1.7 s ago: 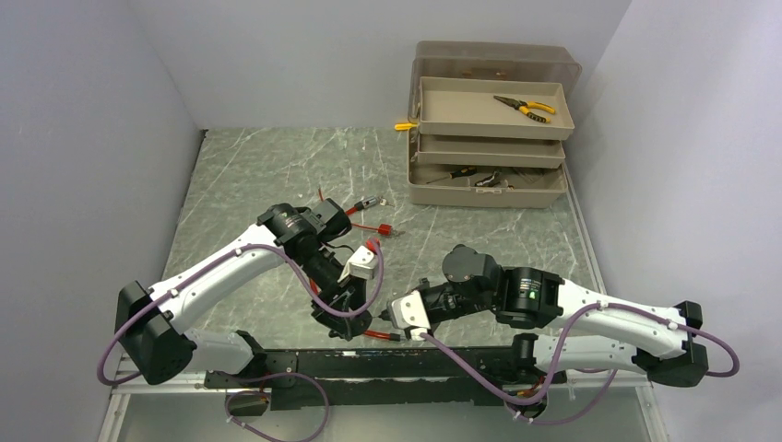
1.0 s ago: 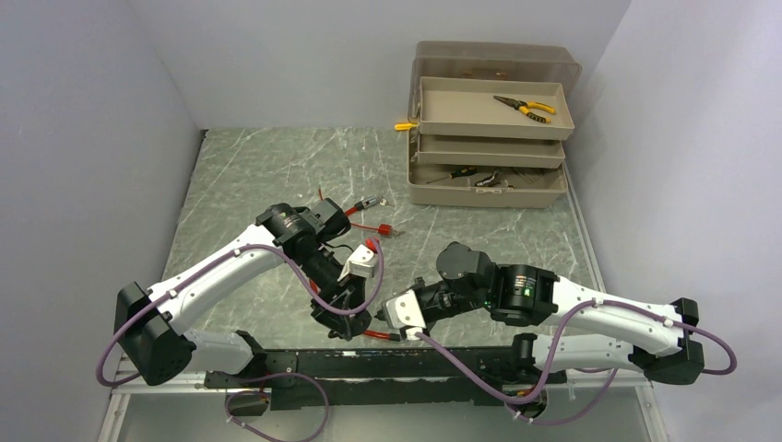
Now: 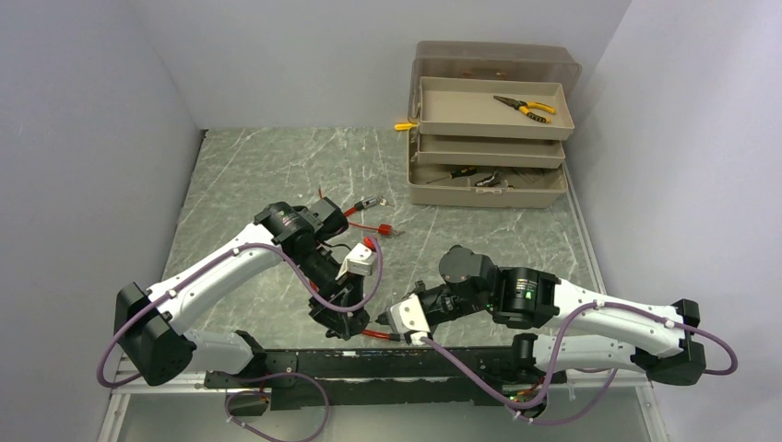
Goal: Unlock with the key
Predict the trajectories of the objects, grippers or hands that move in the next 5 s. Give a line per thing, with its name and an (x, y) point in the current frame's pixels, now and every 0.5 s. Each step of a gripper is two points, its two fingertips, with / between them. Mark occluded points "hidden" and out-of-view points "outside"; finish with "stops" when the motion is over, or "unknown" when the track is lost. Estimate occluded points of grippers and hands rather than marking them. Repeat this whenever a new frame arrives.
key with black head: (376, 319) (374, 315) (372, 318) (371, 320) (369, 320) (367, 322) (367, 313) (367, 313) (367, 314) (373, 310) (393, 305)
robot's left gripper: (362, 320)/(350, 337) (361, 321)/(350, 338) (361, 321)/(349, 339) (360, 322)/(348, 339) (356, 319)/(344, 338) (353, 324)/(340, 343) (355, 310)/(348, 328) (357, 307)/(343, 326) (360, 310)/(344, 330) (351, 299)/(341, 320) (341, 281)/(339, 302)
robot's right gripper: (379, 320)/(379, 319) (377, 315)/(377, 314) (377, 321)/(376, 320) (375, 322)/(374, 321) (371, 321)/(370, 320) (367, 325)/(366, 324) (367, 314)/(367, 313) (364, 314)/(364, 313) (368, 317)/(368, 316) (381, 315)/(381, 314) (391, 306)/(391, 305)

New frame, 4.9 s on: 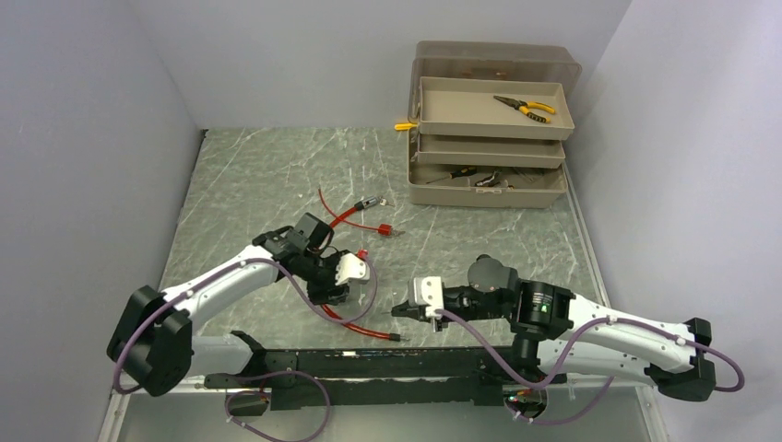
key with black head: (392, 311) (397, 276) (391, 266) (382, 261) (369, 263) (360, 275) (361, 282) (363, 279) (365, 276) (367, 272) (363, 256)
robot's left gripper: (339, 282)/(337, 303) (350, 246)/(350, 283) (367, 226)/(366, 269) (373, 246)/(368, 289) (378, 255)/(364, 279) (364, 273)/(355, 280) (369, 273)/(348, 287) (367, 277)/(356, 283) (366, 277)/(361, 280) (366, 276)/(365, 276) (360, 256)/(360, 257)
robot's right gripper: (392, 311)/(392, 310) (398, 273)/(398, 272) (387, 255)/(387, 254) (392, 256)/(392, 255) (382, 260)/(381, 258) (361, 277)/(361, 276) (361, 287)/(361, 286) (365, 281)/(364, 280) (365, 277)/(365, 276) (371, 273)/(370, 273) (389, 282)/(377, 244)

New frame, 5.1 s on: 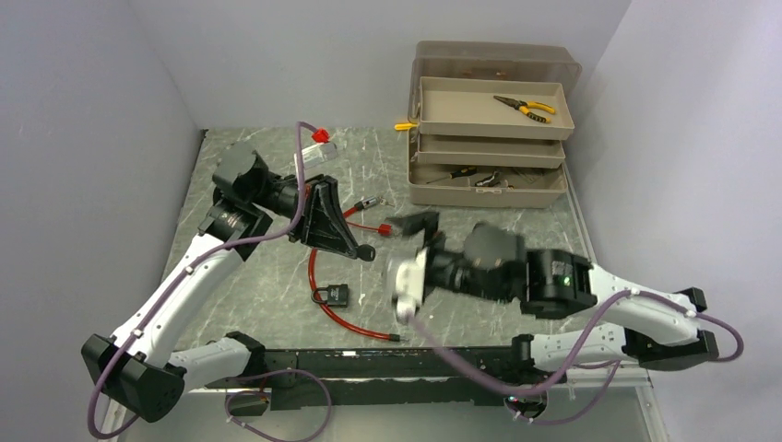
key with black head: (360, 250) (350, 239) (351, 235) (353, 231) (353, 231) (353, 232) (354, 240) (372, 249) (392, 252) (404, 254) (409, 248)
robot's left gripper: (357, 252)/(357, 253) (347, 228)/(347, 228) (349, 242)/(349, 242) (353, 232)/(353, 232) (352, 232)/(352, 232) (349, 233)/(349, 233) (347, 228)/(347, 239) (341, 225)/(349, 254) (324, 271)/(328, 305) (338, 279)/(333, 313) (339, 270)/(338, 305)
robot's right gripper: (383, 270)/(387, 218) (375, 189)/(394, 159) (388, 212)/(388, 181) (364, 231)/(365, 217) (359, 231)/(359, 222) (353, 224)/(353, 224) (356, 233)/(356, 232) (374, 234)/(374, 234) (402, 247)/(403, 246) (410, 247)/(411, 247) (413, 242)/(414, 241)

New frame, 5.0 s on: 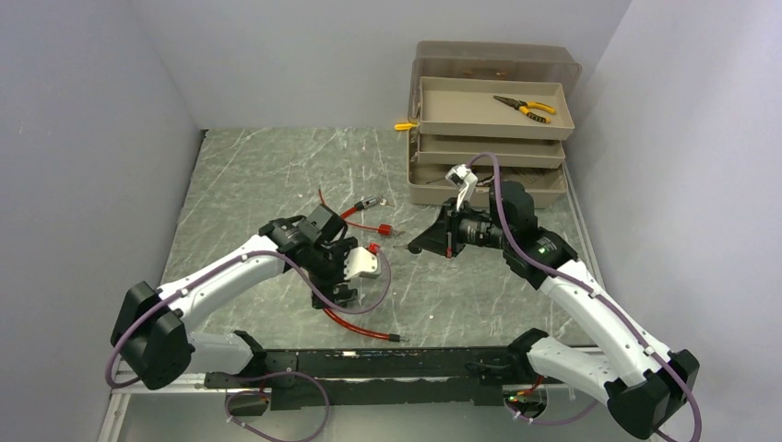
key with black head: (409, 248) (409, 241) (408, 234) (407, 232) (404, 232) (403, 232) (404, 231) (406, 229) stops
robot's left gripper: (338, 272)/(337, 307) (336, 265)/(338, 300) (333, 281)/(333, 314) (333, 281)/(334, 312) (334, 280)/(335, 308) (336, 281)/(337, 302) (336, 279)/(337, 305) (342, 281)/(343, 302) (335, 288)/(334, 308) (330, 277)/(329, 299) (327, 281)/(325, 303)
robot's right gripper: (414, 241)/(414, 241) (412, 236)/(413, 236) (413, 229)/(413, 229) (412, 225)/(412, 225) (410, 226)/(411, 225) (409, 224)/(409, 224) (410, 224)/(410, 224) (412, 222)/(412, 222) (414, 222)/(414, 221) (411, 221)/(411, 221) (408, 218)/(409, 218)

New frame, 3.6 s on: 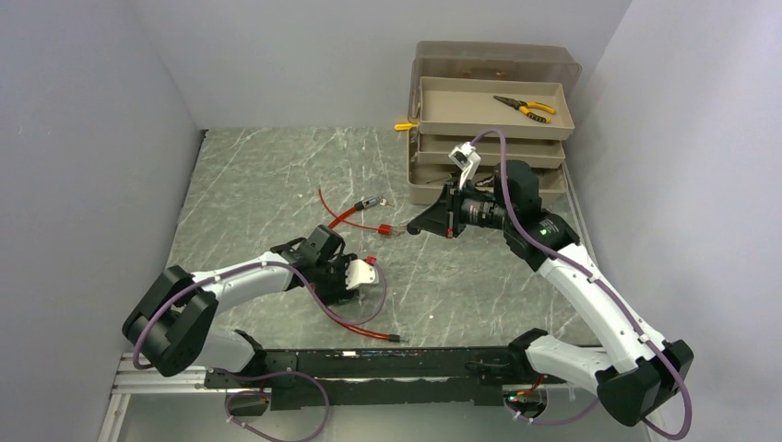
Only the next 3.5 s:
robot's left gripper: (342, 281)/(343, 302) (333, 285)/(333, 305) (329, 279)/(327, 300) (327, 282)/(325, 304) (327, 282)/(325, 304) (331, 280)/(329, 302) stops
robot's right gripper: (413, 221)/(413, 221) (412, 221)/(413, 221) (410, 220)/(410, 219) (408, 218)/(408, 218) (405, 212)/(405, 212) (401, 219)/(401, 219) (400, 212)/(400, 212) (399, 212)/(400, 212)

